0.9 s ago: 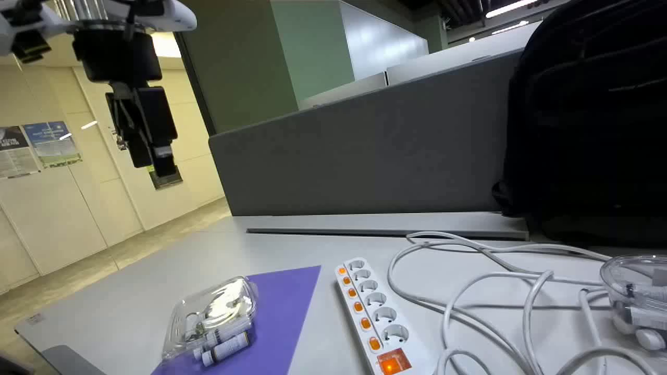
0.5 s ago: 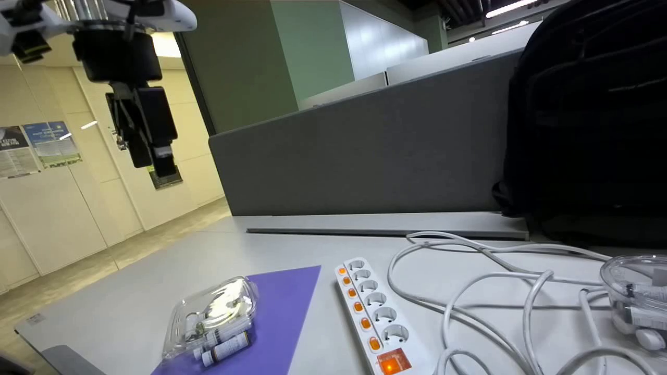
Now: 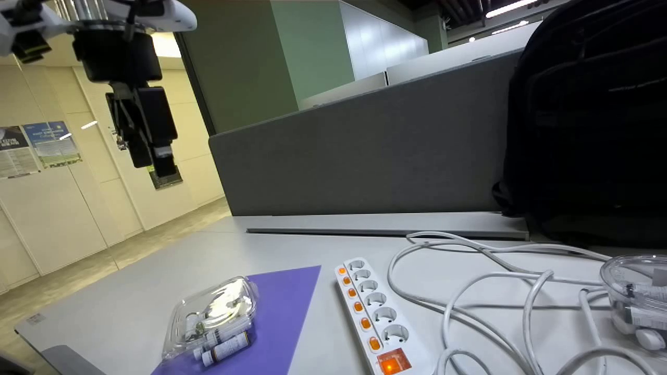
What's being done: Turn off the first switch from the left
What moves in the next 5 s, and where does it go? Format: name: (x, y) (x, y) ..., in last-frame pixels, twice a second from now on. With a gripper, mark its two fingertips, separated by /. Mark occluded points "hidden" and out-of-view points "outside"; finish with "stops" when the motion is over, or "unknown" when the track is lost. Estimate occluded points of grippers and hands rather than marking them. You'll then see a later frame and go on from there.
gripper: (168, 173)/(145, 165) (227, 146)/(203, 140) (318, 147)/(296, 143) (340, 167)/(333, 166) (331, 193)/(331, 193) (332, 198)/(332, 198) (334, 218)/(334, 218) (336, 242)/(336, 242) (340, 253)/(340, 253) (341, 267)/(341, 267) (341, 270)/(340, 270)

